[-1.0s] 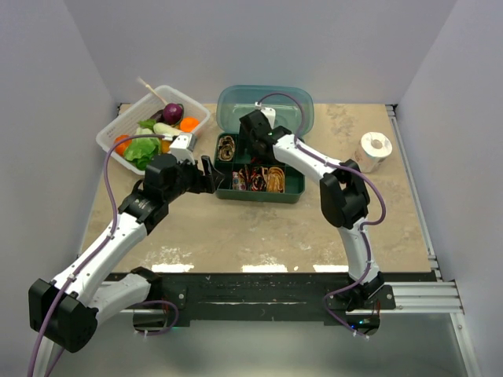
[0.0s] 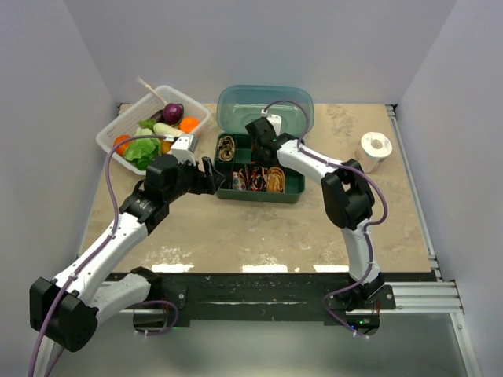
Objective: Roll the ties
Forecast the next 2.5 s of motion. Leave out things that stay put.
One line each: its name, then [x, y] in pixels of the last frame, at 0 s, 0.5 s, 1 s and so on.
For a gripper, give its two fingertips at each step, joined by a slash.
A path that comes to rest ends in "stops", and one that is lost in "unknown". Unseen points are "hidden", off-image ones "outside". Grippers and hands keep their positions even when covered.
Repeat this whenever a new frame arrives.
robot's left gripper: [205, 174]/[224, 177] [205, 174]/[224, 177] [203, 173]/[222, 176] [208, 164]/[227, 167] [212, 160]/[230, 164] [203, 151]/[222, 155]
robot's right gripper: [262, 159]/[263, 159] [258, 150]/[263, 151] [257, 114]/[280, 118] [299, 112]/[328, 118] [303, 113]/[334, 116] [292, 116]/[324, 116]

